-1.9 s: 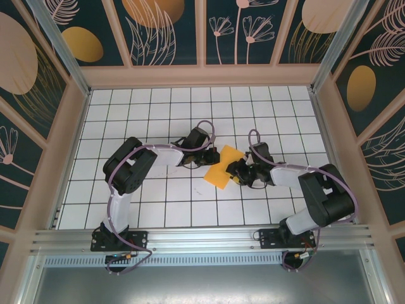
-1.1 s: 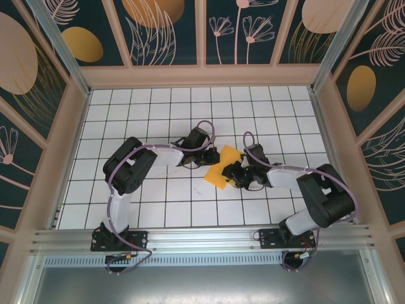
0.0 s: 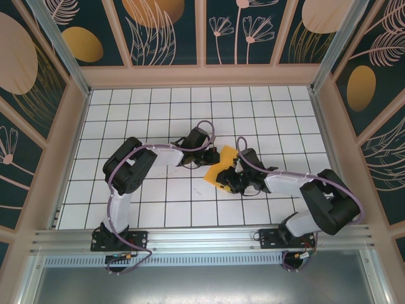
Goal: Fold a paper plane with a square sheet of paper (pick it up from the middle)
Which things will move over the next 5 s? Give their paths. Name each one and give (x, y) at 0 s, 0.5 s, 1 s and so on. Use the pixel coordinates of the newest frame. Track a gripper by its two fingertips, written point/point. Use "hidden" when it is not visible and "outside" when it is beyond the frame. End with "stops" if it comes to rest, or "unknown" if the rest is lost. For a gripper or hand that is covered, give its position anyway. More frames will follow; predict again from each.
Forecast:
orange folded paper: (224, 167) (223, 167) (221, 168) (221, 168) (221, 168) (220, 169) (218, 170) (217, 170) stops
robot's left gripper: (218, 161)/(219, 161) (217, 161)/(218, 161) (204, 150)/(210, 149) (195, 154)/(202, 152) (192, 156)/(200, 154) (192, 155)/(200, 152) (192, 155)/(201, 152) (188, 155)/(197, 153) (188, 155)/(198, 152) (187, 155)/(198, 152) (165, 155)/(177, 150)
robot's right gripper: (216, 182)/(221, 186) (219, 178)/(224, 183) (238, 151)/(247, 159) (231, 149)/(241, 155) (225, 146)/(236, 150) (229, 149)/(241, 154) (220, 145)/(231, 149) (230, 145)/(242, 151) (224, 153)/(237, 159) (215, 148)/(228, 152) (206, 154)/(220, 151)

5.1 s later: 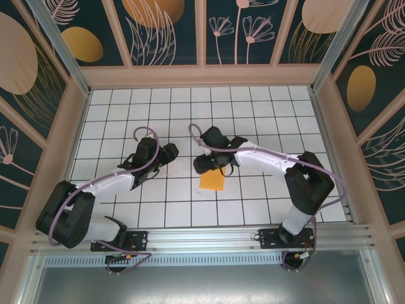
robot's right gripper: (200, 166)/(213, 161) (200, 188)/(212, 180) (201, 186)/(210, 180) (200, 184)/(210, 180) (200, 184)/(210, 180) (199, 184)/(210, 181) (198, 185)/(210, 180) (199, 185)/(210, 180) (199, 184)/(208, 180) (198, 183)/(208, 180) (195, 186)/(207, 180)

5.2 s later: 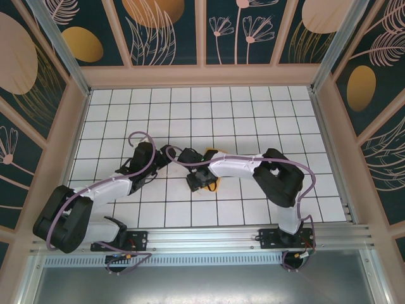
robot's left gripper: (159, 159)/(172, 150) (160, 159)/(172, 151) (161, 160)/(173, 152) (163, 161)/(175, 153) (164, 162)/(176, 154) (163, 160)/(176, 152) (162, 158)/(174, 150) (162, 158)/(174, 150) (163, 159)/(175, 151) (173, 163)/(182, 157) (179, 161)/(187, 155)
robot's right gripper: (196, 186)/(207, 180) (196, 183)/(206, 180) (196, 182)/(206, 180) (197, 182)/(206, 181) (197, 182)/(207, 181) (196, 183)/(208, 180) (197, 183)/(208, 179) (197, 183)/(207, 179) (200, 181)/(208, 180) stops

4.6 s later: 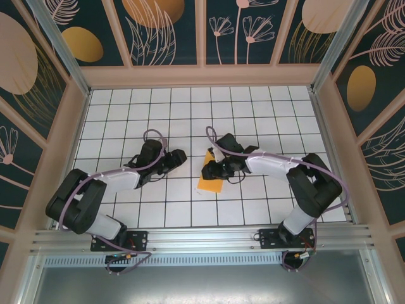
robot's right gripper: (204, 177)/(210, 177) (201, 182)/(213, 178) stops

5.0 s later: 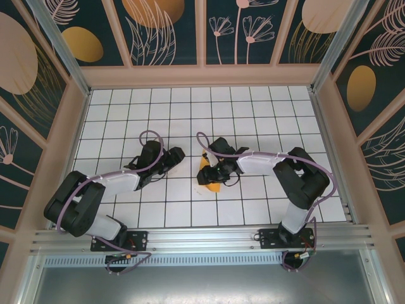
robot's left gripper: (173, 161)/(182, 154) (174, 160)/(183, 153) (174, 160)/(183, 153) (174, 161)/(184, 154) (185, 162)/(193, 157) (187, 161)/(194, 156) (179, 161)/(186, 155) (179, 161)/(186, 155) (181, 162)/(188, 156) (182, 162)/(189, 156) (185, 164)/(192, 158)
robot's right gripper: (200, 183)/(209, 182) (200, 183)/(209, 182) (200, 183)/(209, 182) (201, 183)/(209, 182) (205, 181)/(212, 181) (206, 183)/(218, 181) (202, 187)/(215, 180) (202, 185)/(214, 180) stops

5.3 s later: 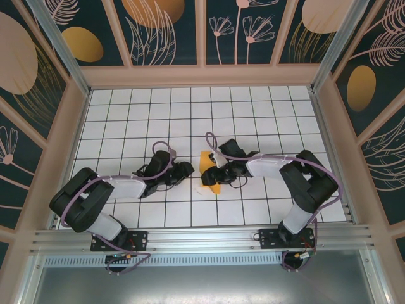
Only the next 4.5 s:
robot's left gripper: (188, 174)/(193, 169) (194, 177)/(198, 174) (197, 180)/(201, 176) (185, 175)/(190, 169) (173, 169)/(179, 164) (172, 172)/(177, 166) (171, 173)/(178, 167) (172, 174)/(179, 168) (181, 166)/(187, 160) (195, 167)/(199, 159)
robot's right gripper: (203, 183)/(212, 182) (205, 183)/(213, 183) (208, 183)/(215, 183) (204, 180)/(215, 174) (212, 196)/(217, 180) (212, 198)/(215, 182) (212, 194)/(214, 184) (213, 183)/(213, 182) (211, 177)/(211, 176) (211, 178)/(211, 177)

